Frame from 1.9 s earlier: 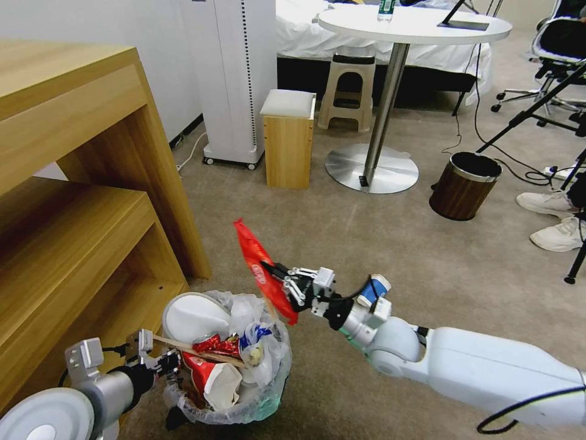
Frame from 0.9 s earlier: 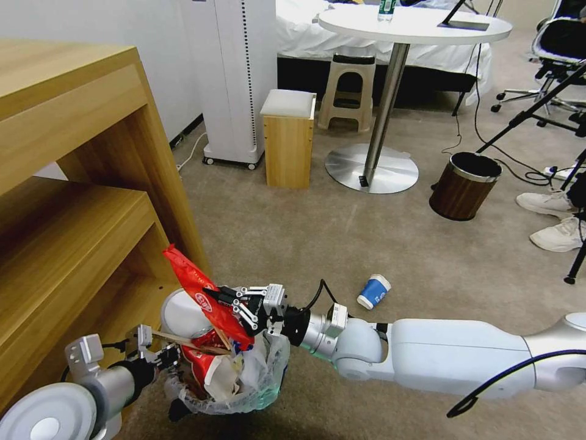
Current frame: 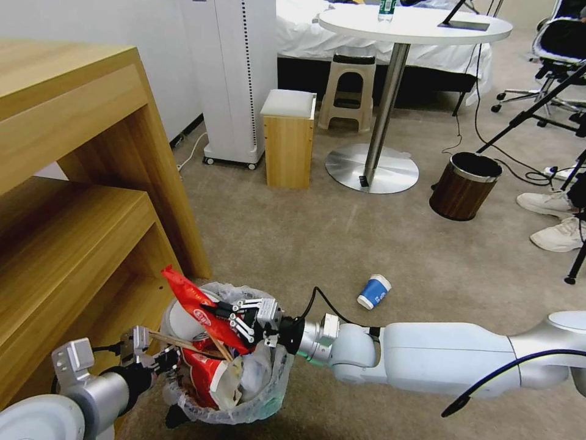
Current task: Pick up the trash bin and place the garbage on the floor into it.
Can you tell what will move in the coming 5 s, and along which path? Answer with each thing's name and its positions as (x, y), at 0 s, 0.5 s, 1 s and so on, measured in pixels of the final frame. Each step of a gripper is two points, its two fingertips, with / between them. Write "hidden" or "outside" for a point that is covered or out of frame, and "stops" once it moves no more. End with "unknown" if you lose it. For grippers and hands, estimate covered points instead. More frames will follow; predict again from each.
trash bin with plastic liner: (227, 354) (224, 353) (224, 351) (225, 353) (222, 354) (219, 358) (218, 367) (216, 371) stops
red snack wrapper: (207, 311) (200, 326) (201, 327) (201, 327) (193, 339) (188, 346) (188, 354) (186, 356) stops
robot's left gripper: (192, 347)/(192, 347) (189, 344)/(189, 344) (187, 343)/(187, 343) (188, 348)/(188, 348) (185, 352)/(185, 352) (181, 355)/(181, 355) (182, 364)/(182, 364) (178, 367)/(178, 367) stops
robot's right gripper: (204, 306)/(204, 306) (201, 316)/(199, 322) (212, 306)/(199, 342) (217, 286)/(196, 339) (222, 268)/(198, 318) (231, 260)/(207, 307) (238, 253)/(214, 298) (288, 236)/(263, 270) (331, 225)/(304, 252) (378, 218)/(347, 240) (397, 235)/(365, 254)

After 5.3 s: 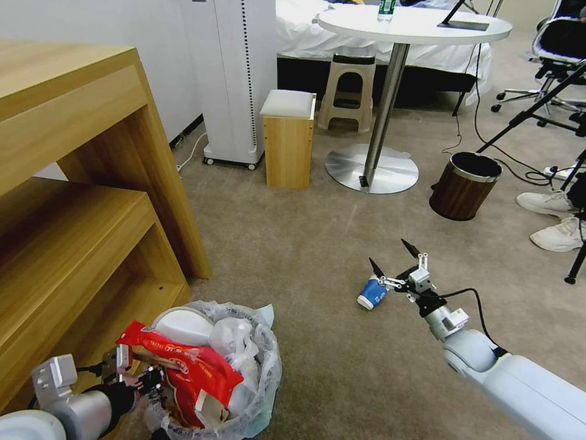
trash bin with plastic liner: (213, 372) (204, 374) (208, 376) (205, 381) (190, 386) (179, 390) (176, 393) (173, 398) (171, 402) stops
red snack wrapper: (182, 358) (173, 361) (176, 364) (172, 369) (156, 375) (145, 378) (142, 380) (139, 385) (138, 389) stops
robot's left gripper: (173, 369)/(174, 368) (163, 371)/(164, 371) (167, 375)/(168, 375) (163, 381)/(163, 381) (139, 388)/(140, 388) (138, 390)/(138, 390) (134, 395)/(134, 394) (130, 401)/(130, 401) (128, 406)/(128, 406) stops
robot's right gripper: (403, 241)/(370, 260) (409, 249)/(377, 267) (388, 255)/(360, 275) (356, 276)/(333, 299) (331, 290)/(311, 316) (311, 306)/(293, 336) (300, 314)/(282, 343) (299, 317)/(282, 344) (285, 320)/(268, 348) (283, 318)/(265, 345) (285, 316)/(268, 342)

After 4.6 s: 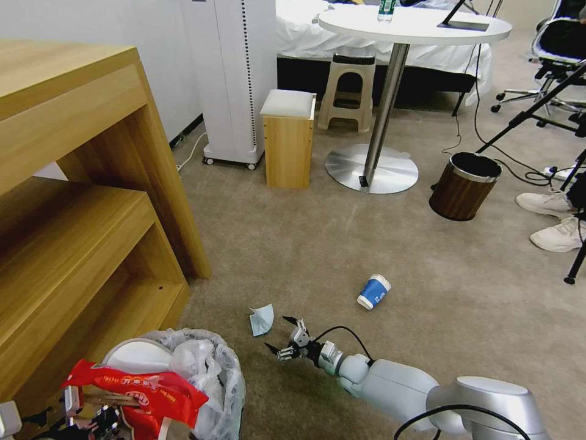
trash bin with plastic liner: (172, 404) (173, 405) (174, 406) (174, 407) (175, 408) (178, 408) (179, 407) (182, 405) (186, 404) (191, 397) (202, 382)
red snack wrapper: (138, 391) (139, 392) (140, 393) (140, 394) (141, 395) (144, 394) (145, 393) (149, 392) (153, 391) (158, 385) (170, 371)
light blue face mask: (262, 320) (262, 320) (262, 320) (262, 320) (262, 320) (261, 319) (261, 321) (263, 322) (267, 321) (271, 309) (297, 294)
robot's left gripper: (129, 408)/(129, 408) (130, 408)/(130, 408) (130, 410)/(131, 410) (131, 411)/(132, 411) (134, 410)/(134, 410) (135, 411)/(135, 411) (136, 411)/(136, 411) (141, 410)/(142, 409) (145, 408)/(145, 408) (149, 400)/(149, 400) (161, 382)/(161, 382)
robot's right gripper: (283, 318)/(266, 345) (286, 315)/(268, 341) (280, 311)/(262, 337) (274, 307)/(257, 332) (281, 301)/(262, 324) (277, 301)/(257, 323) (264, 303)/(248, 321) (264, 310)/(259, 316) (268, 311)/(268, 311) (270, 300)/(270, 300) (296, 284)/(296, 284)

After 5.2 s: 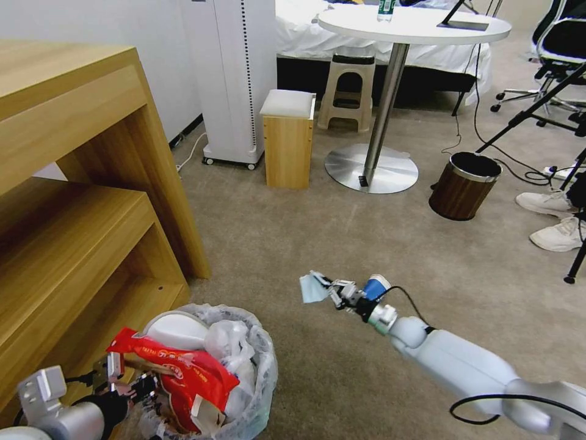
trash bin with plastic liner: (208, 376) (217, 368) (221, 365) (226, 354) (230, 337) (234, 321) (237, 312) stops
red snack wrapper: (176, 364) (184, 356) (188, 353) (192, 345) (197, 330) (202, 316) (204, 311) (204, 310) (201, 312) (204, 312) (205, 315)
light blue face mask: (314, 287) (322, 264) (305, 257) (287, 255) (267, 255) (247, 254) (235, 264) (238, 272) (236, 281) (237, 289) (238, 289)
robot's left gripper: (167, 375)/(167, 375) (172, 362)/(173, 362) (179, 362)/(179, 362) (188, 344)/(188, 343) (189, 320)/(189, 320) (196, 314)/(196, 314) (201, 309)/(201, 309) stops
robot's right gripper: (314, 278)/(313, 278) (326, 252)/(325, 252) (309, 245)/(308, 245) (298, 243)/(298, 243) (297, 240)/(296, 240) (261, 233)/(260, 233) (231, 258)/(231, 259) (235, 275)/(235, 275) (231, 292)/(231, 293) (235, 291)/(233, 296) (243, 271)/(232, 303)

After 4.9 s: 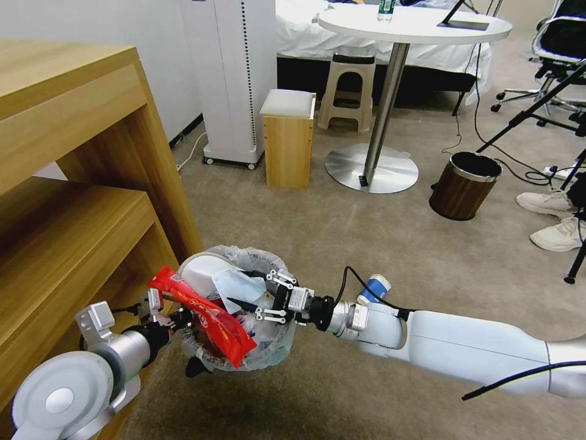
trash bin with plastic liner: (238, 309) (240, 310) (246, 316) (243, 318) (234, 311) (230, 310) (228, 312) (222, 315) (220, 316) stops
red snack wrapper: (205, 314) (206, 316) (210, 321) (207, 322) (199, 315) (195, 314) (192, 316) (185, 320) (183, 322) stops
light blue face mask: (238, 289) (240, 288) (242, 284) (240, 280) (231, 274) (226, 272) (224, 274) (220, 277) stops
robot's left gripper: (204, 306)/(204, 306) (205, 306)/(205, 305) (210, 313)/(210, 313) (208, 316)/(208, 316) (198, 309)/(198, 309) (194, 309)/(195, 309) (191, 310)/(191, 309) (185, 312)/(185, 312) (184, 312)/(184, 312) (181, 313)/(181, 313) (179, 314)/(179, 314)
robot's right gripper: (241, 275)/(232, 301) (250, 260)/(232, 310) (254, 246)/(234, 295) (256, 241)/(236, 290) (260, 237)/(239, 285) (268, 222)/(244, 269) (328, 196)/(297, 226) (411, 183)/(373, 200) (478, 202)/(435, 213) (494, 221)/(450, 228) (487, 225)/(443, 234)

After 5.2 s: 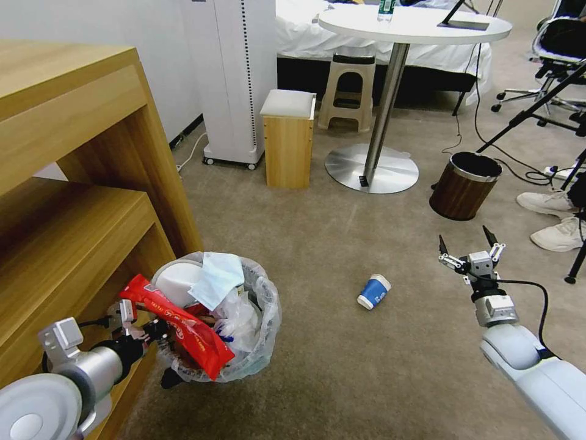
robot's right gripper: (484, 227)/(440, 236) (482, 227)/(439, 236) (485, 228)/(441, 237) (488, 230)/(443, 239) (481, 229)/(436, 239) (492, 240)/(447, 250) (481, 233)/(437, 245) stops

